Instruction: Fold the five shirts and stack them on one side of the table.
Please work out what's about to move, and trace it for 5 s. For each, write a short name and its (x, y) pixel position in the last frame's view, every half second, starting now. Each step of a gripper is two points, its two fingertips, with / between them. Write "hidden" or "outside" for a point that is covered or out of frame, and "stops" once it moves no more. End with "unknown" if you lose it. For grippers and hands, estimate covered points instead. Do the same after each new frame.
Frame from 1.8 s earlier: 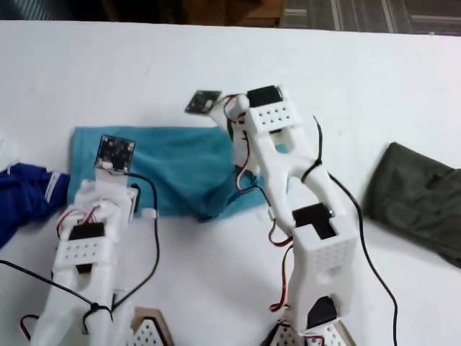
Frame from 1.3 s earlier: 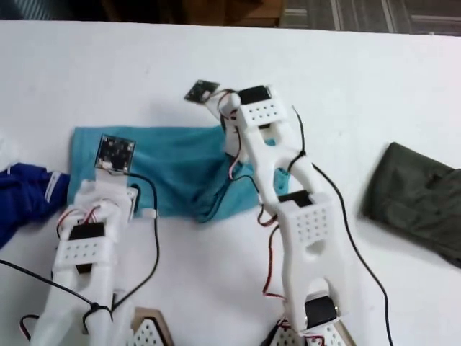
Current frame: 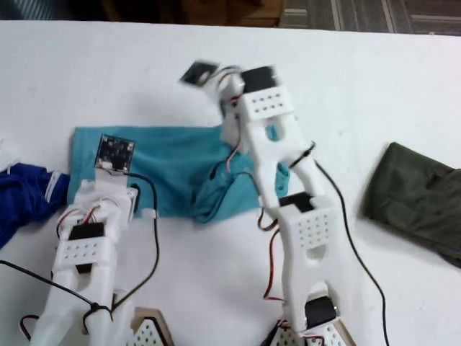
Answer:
right gripper: (242, 156)/(240, 149) (211, 182)/(208, 175) (228, 155)/(227, 148) (235, 167)/(232, 160) (241, 178)/(238, 171) (248, 190)/(243, 183) (245, 180)/(242, 174) (244, 175)/(241, 169) (247, 180)/(244, 174) (251, 187)/(248, 181) (254, 192)/(251, 186)

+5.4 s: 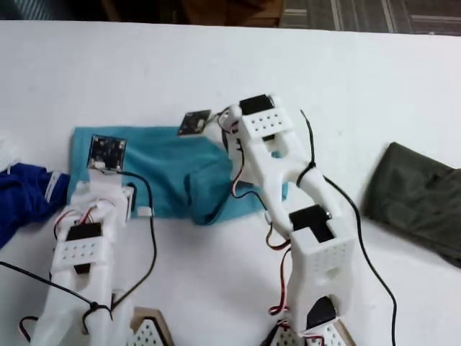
teal shirt: (180, 172) (180, 171) (180, 171) (180, 171) (180, 171) (180, 170) (179, 166) (178, 162) (179, 163) (179, 164) (181, 168)
left gripper: (111, 210)/(119, 210) (119, 171)/(127, 171) (140, 154)/(148, 154) (166, 156)/(174, 158) (151, 151)/(158, 153) (130, 157)/(138, 156) (119, 155)/(126, 154) (121, 147)/(129, 146) stops
right gripper: (254, 187)/(250, 181) (252, 183)/(248, 177) (250, 181)/(246, 175) (252, 180)/(249, 174) (251, 180)/(247, 174) (251, 180)/(248, 174) (252, 180)/(248, 174) (254, 196)/(251, 190) (258, 217)/(255, 210) (261, 215)/(258, 208) (268, 230)/(265, 223)

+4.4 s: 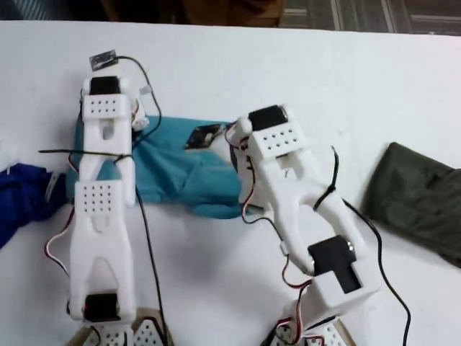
teal shirt: (179, 163) (180, 167) (182, 170) stops
right gripper: (260, 212)/(256, 205) (267, 227)/(263, 220) (270, 220)/(267, 212) (270, 181)/(265, 171) (275, 159)/(272, 150) (267, 161)/(264, 154) (255, 169)/(252, 162) (251, 168)/(247, 161) (251, 161)/(248, 154) (251, 154)/(248, 147) (247, 153)/(244, 146)

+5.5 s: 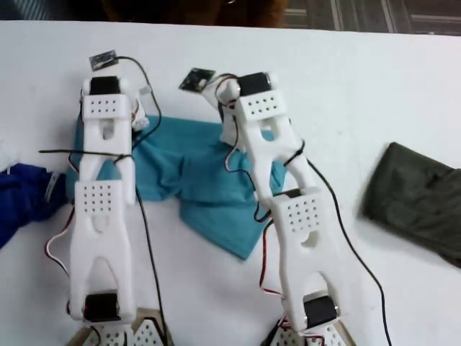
teal shirt: (183, 172) (183, 172) (183, 172) (183, 173) (182, 173) (179, 168) (176, 162) stops
right gripper: (241, 154)/(239, 146) (256, 167)/(253, 159) (245, 229)/(239, 218) (237, 254)/(231, 244) (239, 248)/(234, 241) (241, 219)/(237, 212) (240, 183)/(237, 177) (233, 164)/(231, 157) (243, 146)/(240, 137) (239, 170)/(235, 161) (235, 194)/(231, 185)

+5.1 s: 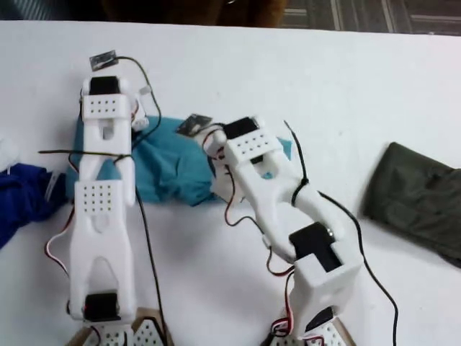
left gripper: (122, 146)/(130, 145) (122, 146)/(130, 145) (122, 146)/(130, 145) (122, 146)/(130, 145) (121, 146)/(129, 145) (119, 147)/(126, 145) (118, 147)/(126, 145) (118, 147)/(126, 145) (118, 147)/(126, 145) (111, 147)/(119, 144) (102, 133)/(136, 120)
right gripper: (234, 199)/(230, 190) (219, 180)/(215, 173) (221, 166)/(218, 159) (227, 152)/(225, 145) (215, 153)/(212, 146) (200, 177)/(197, 170) (199, 184)/(195, 177) (222, 163)/(219, 156) (246, 147)/(245, 140) (263, 136)/(261, 129) (305, 126)/(305, 119)

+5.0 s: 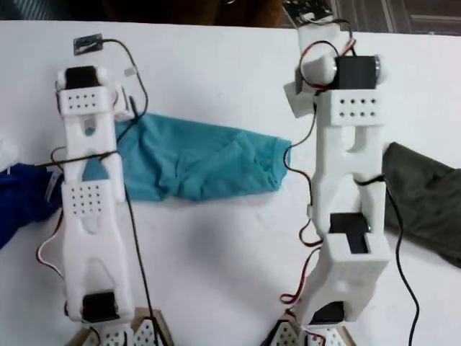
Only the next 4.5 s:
teal shirt: (174, 159) (174, 159) (174, 159) (174, 159) (174, 158) (186, 158) (216, 157) (229, 160) (240, 162) (241, 164)
left gripper: (102, 133)/(136, 120) (79, 159)/(111, 151) (65, 173)/(95, 167) (69, 175)/(100, 170) (79, 173)/(98, 170) (116, 160)/(123, 159) (197, 130)/(205, 132) (240, 151)/(252, 158) (263, 159)/(280, 169) (192, 118)/(210, 118)
right gripper: (305, 126)/(305, 119) (323, 127)/(323, 119) (332, 127)/(332, 120) (335, 127)/(335, 120) (337, 128)/(336, 121) (349, 129)/(348, 122) (375, 130)/(375, 123) (401, 136)/(402, 129) (421, 140)/(422, 133) (403, 135)/(404, 128)

